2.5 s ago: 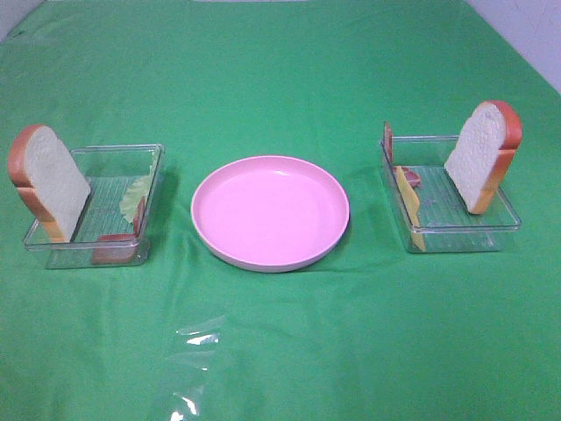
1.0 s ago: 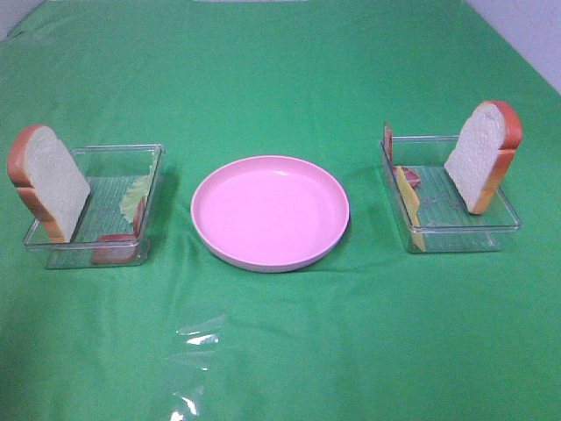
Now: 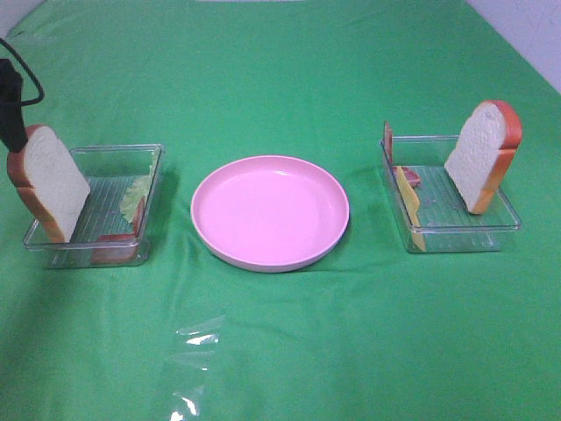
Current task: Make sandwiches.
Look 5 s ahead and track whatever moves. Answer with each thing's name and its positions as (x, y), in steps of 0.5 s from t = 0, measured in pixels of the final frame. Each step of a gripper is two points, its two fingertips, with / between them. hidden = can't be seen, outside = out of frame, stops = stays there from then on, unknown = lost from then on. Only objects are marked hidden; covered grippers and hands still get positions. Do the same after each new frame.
white bread slice: (48, 183) (48, 183) (48, 183) (48, 183) (48, 183) (50, 183) (59, 163) (74, 95) (156, 86) (233, 129) (268, 165)
left gripper: (0, 151)/(18, 153) (4, 161)/(53, 161) (7, 171)/(87, 170) (21, 174)/(72, 174) (30, 175)/(61, 175) (36, 174)/(57, 175) (44, 154)/(64, 154) (56, 86)/(76, 82) (139, 80)/(156, 71) (219, 123)/(234, 114) (254, 159)/(268, 150)

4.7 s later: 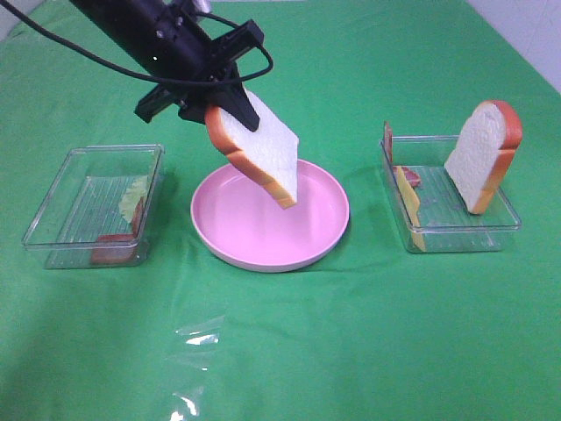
white bread slice: (254, 146) (275, 174) (287, 189) (291, 194) (288, 197) (275, 204) (269, 215) stops
left gripper: (241, 140)/(255, 131) (260, 168)/(274, 159) (272, 184)/(285, 174) (277, 190)/(290, 180) (268, 193)/(290, 181) (234, 199)/(290, 179) (151, 158)/(230, 152) (87, 124)/(173, 130) (88, 134)/(171, 142) (105, 155)/(182, 162) (121, 169)/(183, 176)

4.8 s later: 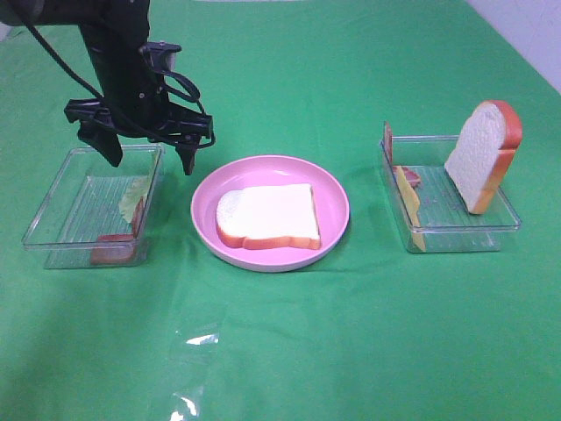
pale green lettuce leaf: (139, 191) (139, 191) (139, 191) (146, 159) (184, 124) (298, 146) (311, 175) (313, 203) (283, 208) (268, 213) (268, 213)
left gripper: (116, 167)/(188, 175) (128, 172)/(175, 178) (140, 178)/(158, 181) (139, 150)/(146, 152) (167, 119)/(175, 120) (290, 140)/(297, 139) (292, 168)/(298, 167) (283, 196)/(290, 194) (249, 196)/(263, 197) (221, 180)/(265, 186) (174, 132)/(257, 142)

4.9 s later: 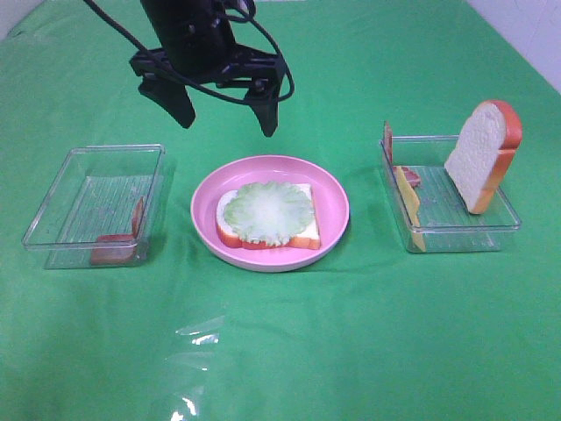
reddish bacon strip: (121, 240) (121, 240) (121, 240) (121, 240) (121, 240) (121, 240) (123, 227) (147, 155) (221, 114) (284, 147) (302, 175)
left gripper: (187, 127)/(268, 137) (88, 165)/(184, 175) (92, 196)/(183, 205) (105, 219)/(178, 226) (117, 225)/(159, 231) (122, 226)/(149, 230) (130, 213)/(137, 213) (135, 147)/(142, 146) (207, 106)/(215, 104) (276, 134)/(284, 131) (288, 166)/(295, 163)

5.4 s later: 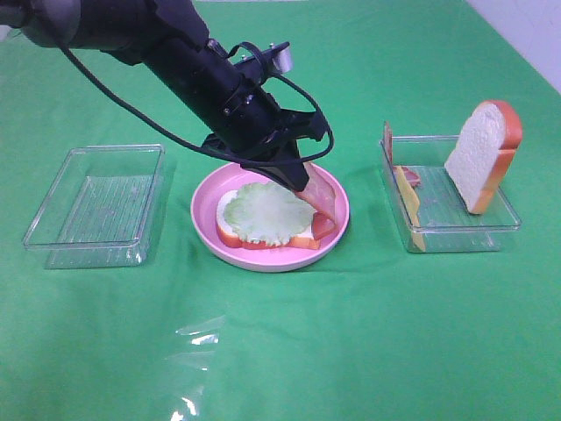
reddish bacon strip: (317, 196) (298, 202) (280, 207) (277, 208) (272, 212) (267, 216) stops
left gripper: (298, 192)/(304, 189) (268, 195)/(275, 193) (242, 198)/(249, 197) (230, 196)/(239, 196) (125, 151)/(174, 156) (20, 106)/(108, 116) outside outside outside outside outside

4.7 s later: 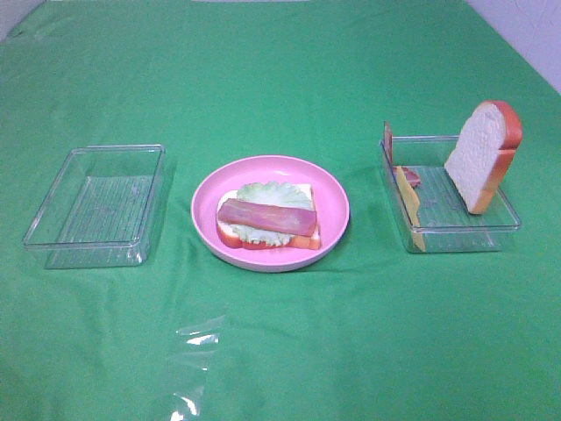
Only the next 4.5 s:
right gripper: outside outside outside outside outside (440, 0)/(510, 3) (371, 58)/(449, 69) (347, 124)/(419, 132) (348, 146)/(410, 154) (360, 150)/(402, 154)

